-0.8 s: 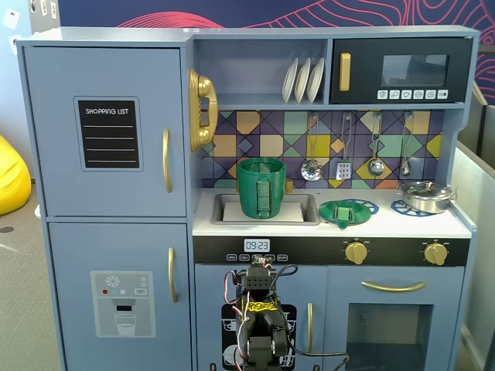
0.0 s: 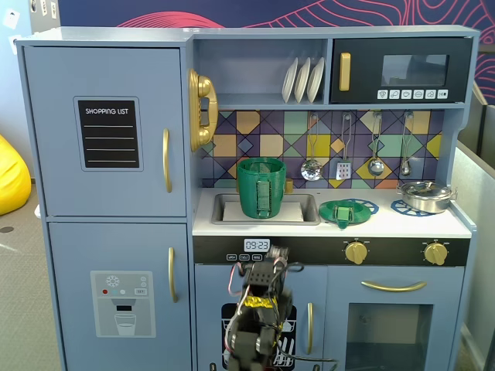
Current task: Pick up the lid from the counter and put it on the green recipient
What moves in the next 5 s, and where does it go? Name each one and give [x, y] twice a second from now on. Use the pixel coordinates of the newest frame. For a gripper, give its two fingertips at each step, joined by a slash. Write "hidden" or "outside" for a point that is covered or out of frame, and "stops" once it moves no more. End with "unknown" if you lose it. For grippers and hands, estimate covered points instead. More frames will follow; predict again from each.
green plastic lid: [345, 213] [345, 213] [345, 213] [345, 213] [341, 201] [316, 161] [279, 153] [264, 155] [262, 158] [262, 161] [262, 164]
black robot gripper: [274, 267]/[280, 267] [303, 246]/[317, 246] [333, 226]/[354, 225] [340, 221]/[353, 220] [337, 206]/[347, 206] [312, 164]/[322, 165] [277, 156]/[287, 157] [264, 157]/[274, 158] [262, 159]/[274, 159] [261, 161]/[277, 161] [260, 165]/[277, 165]

